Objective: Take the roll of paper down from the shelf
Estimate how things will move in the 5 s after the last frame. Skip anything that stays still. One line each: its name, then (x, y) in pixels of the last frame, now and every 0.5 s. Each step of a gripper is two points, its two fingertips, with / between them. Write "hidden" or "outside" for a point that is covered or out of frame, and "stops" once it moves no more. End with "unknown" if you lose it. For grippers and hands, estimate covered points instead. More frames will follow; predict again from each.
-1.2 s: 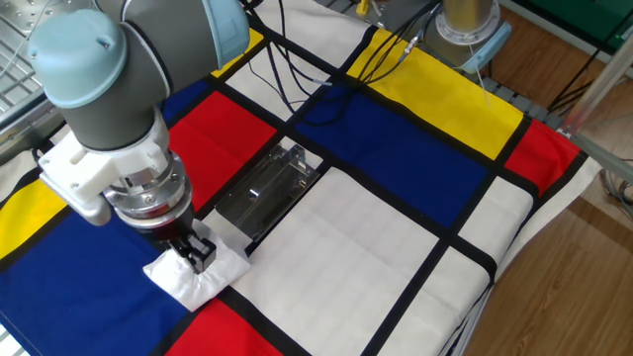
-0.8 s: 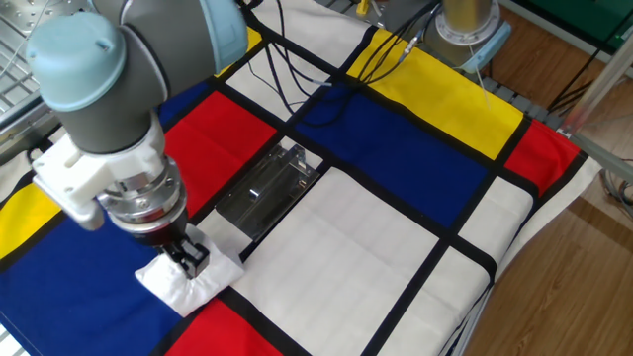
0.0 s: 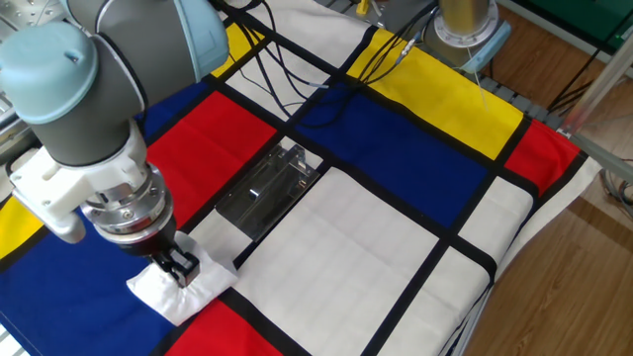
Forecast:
black robot gripper: (184, 287)/(176, 276) (183, 288)/(175, 277) (181, 289)/(174, 278) (186, 293)/(167, 274) (186, 289)/(159, 266) (176, 276)/(150, 255) (171, 273)/(154, 259) (165, 267)/(157, 260) (159, 250)/(151, 244) (149, 233)/(141, 226) (143, 223)/(135, 217)

